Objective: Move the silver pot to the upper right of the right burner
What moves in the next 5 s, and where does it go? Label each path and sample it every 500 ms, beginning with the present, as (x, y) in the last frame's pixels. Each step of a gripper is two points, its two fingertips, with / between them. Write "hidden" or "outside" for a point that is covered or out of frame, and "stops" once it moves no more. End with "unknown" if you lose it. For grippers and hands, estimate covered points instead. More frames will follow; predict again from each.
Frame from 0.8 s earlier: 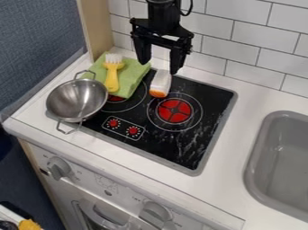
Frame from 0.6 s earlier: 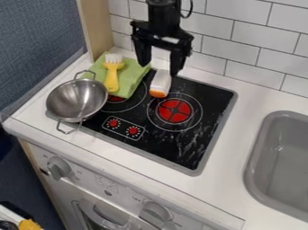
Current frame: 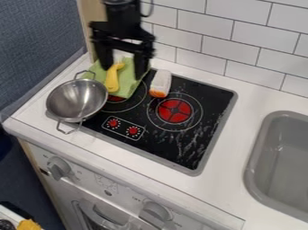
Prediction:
silver pot: (77, 101) (76, 101) (73, 99) (71, 98) (79, 88) (134, 78) (193, 84) (205, 90) (207, 90) (212, 91) (213, 91)
black robot gripper: (107, 69)/(139, 79) (95, 93)/(124, 102) (93, 97)/(113, 103) (91, 101)/(102, 105) (100, 95)/(105, 97) (155, 87)/(161, 90) (212, 93)/(218, 96) (222, 100)/(230, 103) (213, 98)/(229, 105) (188, 92)/(218, 105) (156, 100)/(187, 110)

